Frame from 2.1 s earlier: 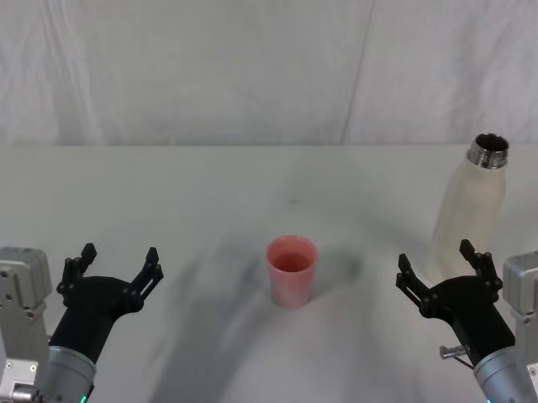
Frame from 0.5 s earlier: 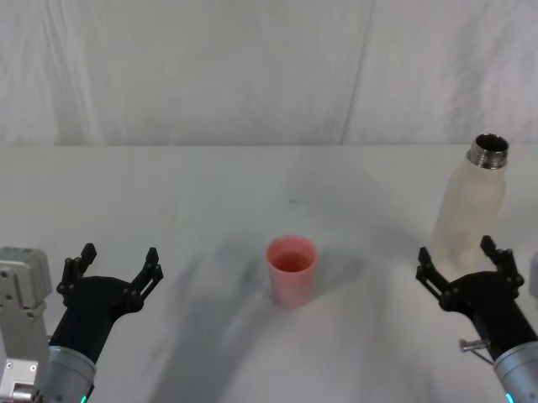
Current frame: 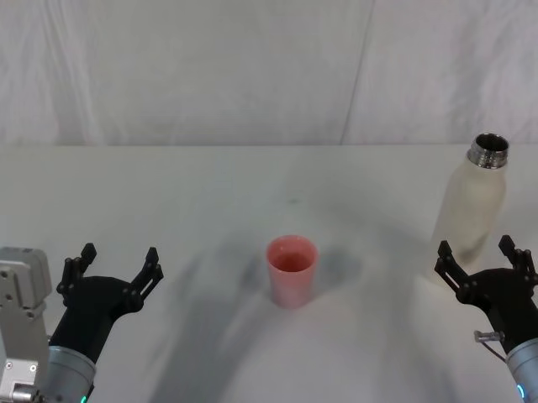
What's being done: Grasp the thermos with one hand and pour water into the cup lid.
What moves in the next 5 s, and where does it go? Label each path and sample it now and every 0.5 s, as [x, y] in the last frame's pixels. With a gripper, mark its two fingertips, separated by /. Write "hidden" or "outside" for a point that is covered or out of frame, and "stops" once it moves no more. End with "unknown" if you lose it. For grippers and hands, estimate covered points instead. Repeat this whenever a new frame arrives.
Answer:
cream thermos bottle: [467, 214] [466, 214] [463, 212] [468, 213] [469, 214] [469, 214] [467, 213] [472, 189] [466, 176] [441, 164] [398, 169]
robot's right gripper: [444, 243]/[501, 240] [445, 238]/[500, 235] [436, 231]/[490, 226] [441, 223]/[494, 218] [440, 214]/[493, 210] [440, 214]/[493, 209] [441, 214]/[491, 209] [441, 193]/[495, 182] [445, 183]/[500, 169] [418, 180]/[471, 149] [380, 192]/[424, 149]

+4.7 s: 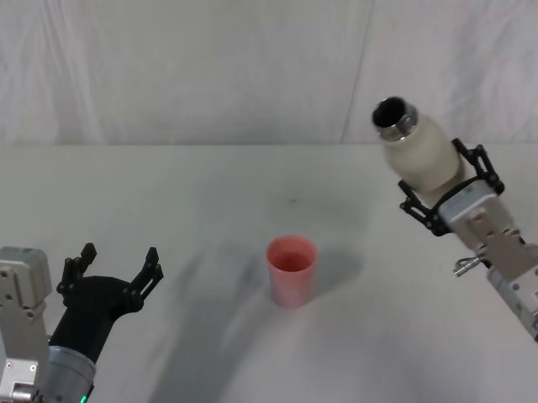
cream thermos bottle: [426, 160] [380, 175] [368, 198] [368, 212] [371, 217] [373, 218] [374, 218] [376, 218] [375, 219] [376, 218] [382, 214]
robot's right gripper: [404, 181]/[454, 145] [366, 199]/[405, 154] [350, 223]/[382, 177] [349, 235]/[376, 189] [355, 239]/[379, 194] [361, 241]/[381, 196] [367, 237]/[386, 192] [363, 241]/[379, 196] [362, 243]/[376, 197] [364, 242]/[376, 197] [371, 238]/[383, 193]

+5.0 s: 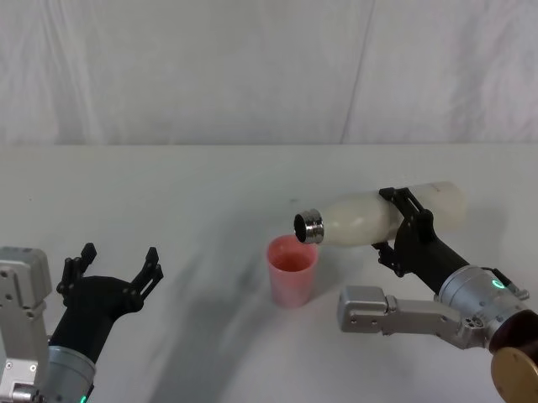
cream thermos bottle: [382, 214] [382, 212] [381, 210] [382, 207] [383, 203] [382, 201] [382, 197] [383, 195] [384, 194] [385, 192] [386, 190]
robot's right gripper: [371, 238]/[383, 193] [371, 236]/[381, 191] [371, 234]/[379, 189] [372, 231]/[378, 187] [373, 229]/[379, 184] [373, 226]/[378, 182] [373, 223]/[378, 178] [374, 221]/[379, 176] [375, 220]/[380, 175] stops

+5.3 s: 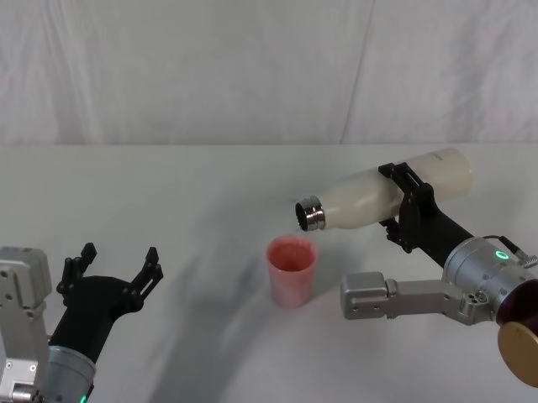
cream thermos bottle: [387, 189] [386, 188] [391, 183] [402, 175] [412, 166] [427, 181] [435, 201] [439, 214] [438, 219] [438, 223] [439, 223]
robot's right gripper: [377, 216]/[382, 171] [378, 216]/[383, 170] [368, 204]/[389, 157] [370, 191]/[407, 146] [384, 183]/[432, 148] [400, 191]/[452, 171] [409, 211]/[460, 197] [413, 221]/[463, 210] [413, 226]/[463, 214] stops

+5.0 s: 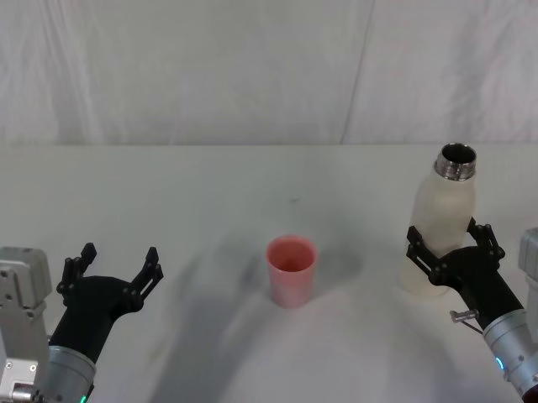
robot's right gripper: [412, 228]/[462, 217] [411, 229]/[463, 217] [416, 229]/[468, 219] [418, 230]/[471, 220] [418, 235]/[471, 223] [423, 240]/[477, 228] [426, 254]/[480, 239] [413, 275]/[467, 259] [399, 291]/[451, 274] [389, 288]/[440, 270] [384, 285]/[435, 267]

